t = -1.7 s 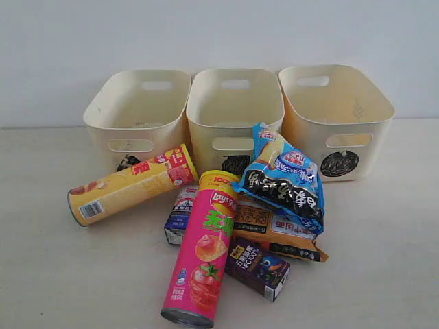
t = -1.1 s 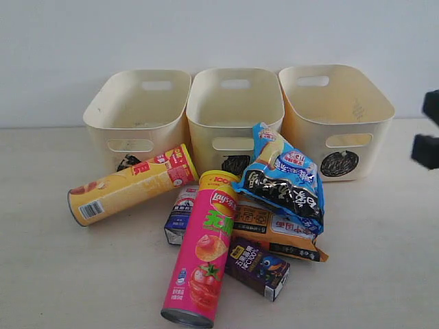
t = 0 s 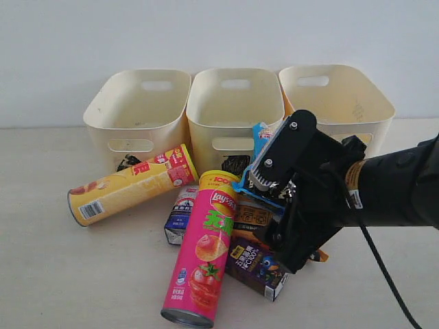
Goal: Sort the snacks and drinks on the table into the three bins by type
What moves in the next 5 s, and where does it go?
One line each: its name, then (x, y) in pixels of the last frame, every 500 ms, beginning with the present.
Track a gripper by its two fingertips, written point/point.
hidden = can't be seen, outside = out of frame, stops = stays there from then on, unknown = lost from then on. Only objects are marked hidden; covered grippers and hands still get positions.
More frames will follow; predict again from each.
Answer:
blue snack bag: (283, 178) (283, 178) (284, 178) (287, 178) (293, 154) (317, 91) (339, 40) (328, 61) (315, 95) (307, 119) (307, 119)
robot's right gripper: (262, 232)/(295, 178) (256, 220)/(291, 176) (254, 202)/(287, 160) (265, 187)/(280, 172) (269, 176)/(284, 161) (300, 84)/(321, 69) (321, 28)/(343, 21) (314, 60)/(331, 56) (298, 78)/(332, 72) (313, 59)/(336, 54) (347, 114)/(377, 108)

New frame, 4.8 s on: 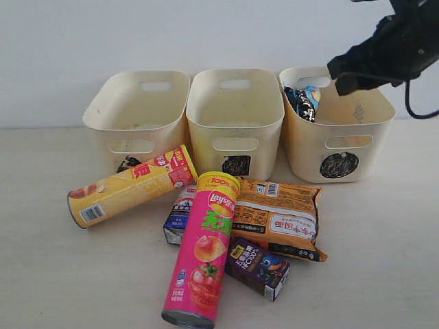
orange snack bag: (275, 220) (275, 220) (275, 220) (275, 220) (272, 218) (269, 217) (266, 216) (272, 208) (290, 190) (307, 138) (336, 78)
pink chip can: (203, 249) (203, 249) (203, 249) (203, 249) (202, 250) (201, 252) (199, 254) (199, 256) (200, 260) stops
purple juice box: (257, 268) (257, 268) (257, 268) (257, 268) (257, 268) (256, 268) (256, 269) (257, 271) (262, 274) stops
robot's right gripper: (338, 89)/(363, 83) (340, 160)/(389, 157) (312, 182)/(352, 194) (305, 212)/(342, 224) (287, 218)/(323, 230) (272, 218)/(305, 233) (260, 222)/(292, 233) (275, 221)/(294, 227) (312, 183)/(313, 183) (330, 145)/(330, 145) (366, 23)/(367, 23)

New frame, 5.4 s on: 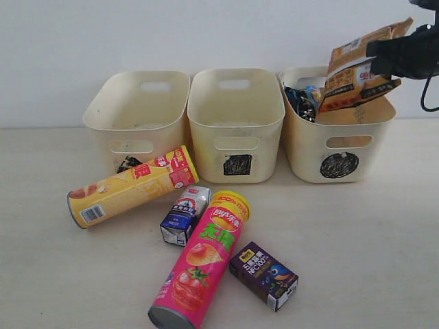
orange snack bag: (360, 69) (353, 115) stops
robot's right gripper: (374, 68)/(375, 68) (349, 75)/(373, 78) (438, 69)/outside outside outside outside stops

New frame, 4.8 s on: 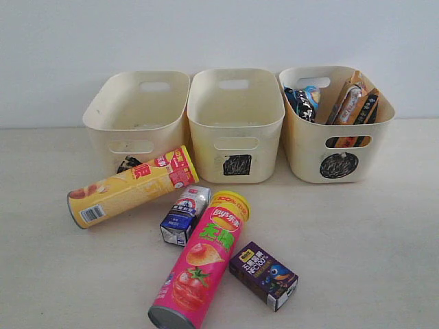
yellow chip can: (133, 186) (133, 186) (133, 186) (133, 186) (133, 186) (133, 186) (133, 186) (133, 186) (133, 186) (131, 184) (115, 139)
robot's left gripper: outside outside outside outside outside (6, 125)/(9, 126) (83, 171)/(109, 212) (103, 164)/(126, 210) (115, 170)/(138, 212) (122, 186)/(138, 213) (101, 190)/(111, 221)

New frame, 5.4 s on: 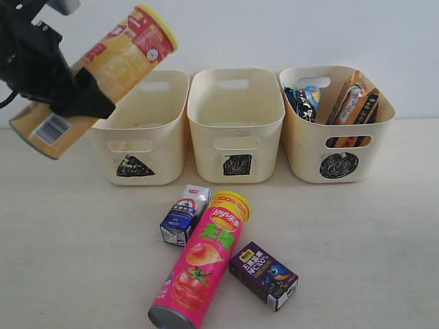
yellow chip can: (95, 82) (126, 52) (130, 58) (139, 108) (145, 133) (145, 134) (145, 134) (145, 134) (145, 134) (145, 134) hidden
pink chip can: (200, 261) (200, 261) (200, 261) (200, 261) (200, 261) (200, 261) (200, 261) (200, 261) (202, 262) (206, 263) (193, 192)
purple juice box: (263, 276) (263, 276) (263, 276) (263, 276) (263, 276) (263, 276) (263, 276) (263, 276) (267, 276) (275, 278) (275, 278)
robot's left gripper: (78, 88)/(108, 112) (122, 44)/(156, 52) (119, 73)/(150, 77) (116, 87)/(152, 91) (114, 81)/(141, 85) (111, 102)/(113, 102) (150, 183)/(151, 184) (185, 220)/(226, 260) (188, 238)/(225, 270) (193, 264)/(225, 293) (201, 225)/(234, 248)

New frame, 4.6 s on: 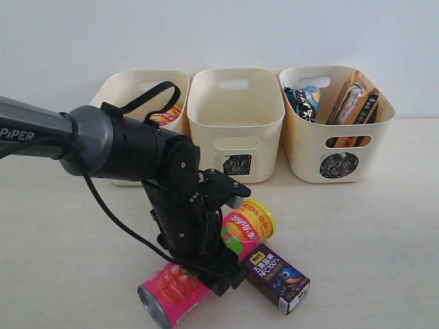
pink chip can: (206, 263) (191, 181) (159, 98) (122, 40) (137, 53) (138, 89) (136, 113) stops
robot's left gripper: (194, 264)/(224, 291) (200, 215)/(234, 238) (132, 93)/(170, 109) (104, 51)/(140, 60) (129, 71)/(159, 78) (120, 90)/(164, 101) (99, 78)/(127, 87) (103, 144)/(126, 151) (131, 207)/(181, 227) (164, 198)/(211, 219) (181, 207)/(211, 221)

